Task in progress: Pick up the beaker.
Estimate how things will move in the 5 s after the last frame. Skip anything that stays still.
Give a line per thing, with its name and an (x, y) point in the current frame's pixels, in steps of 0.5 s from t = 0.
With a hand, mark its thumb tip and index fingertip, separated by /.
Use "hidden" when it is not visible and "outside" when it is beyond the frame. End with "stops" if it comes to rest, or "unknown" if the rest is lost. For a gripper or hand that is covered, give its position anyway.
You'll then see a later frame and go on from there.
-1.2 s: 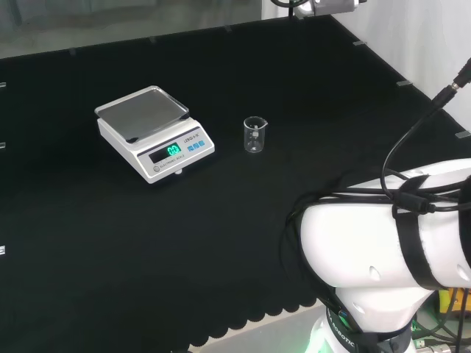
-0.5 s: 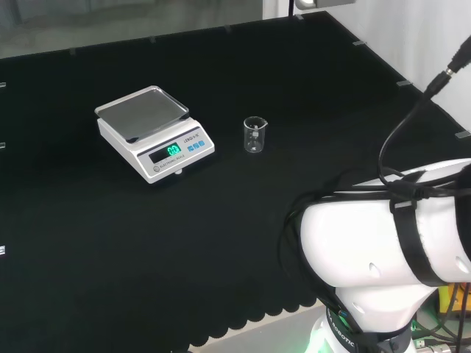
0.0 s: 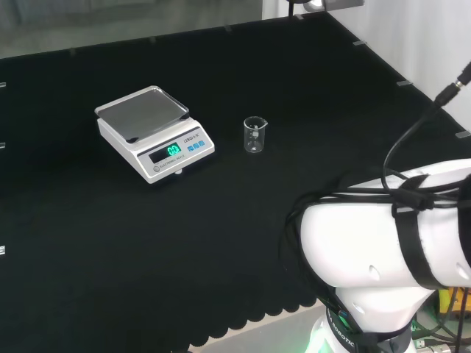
small clear glass beaker: (255, 135) (255, 135) (255, 135) (255, 135) (255, 135) (255, 135) (255, 136) (255, 137) (254, 136) (245, 127) (237, 115)
white robot hand: outside outside (212, 34)/(242, 11) (214, 67)/(238, 38) (215, 96)/(236, 72) (214, 116)/(236, 94) (223, 130)/(245, 108) (234, 143)/(255, 119) (242, 140)/(262, 124) (232, 131)/(253, 115) (223, 118)/(245, 103)

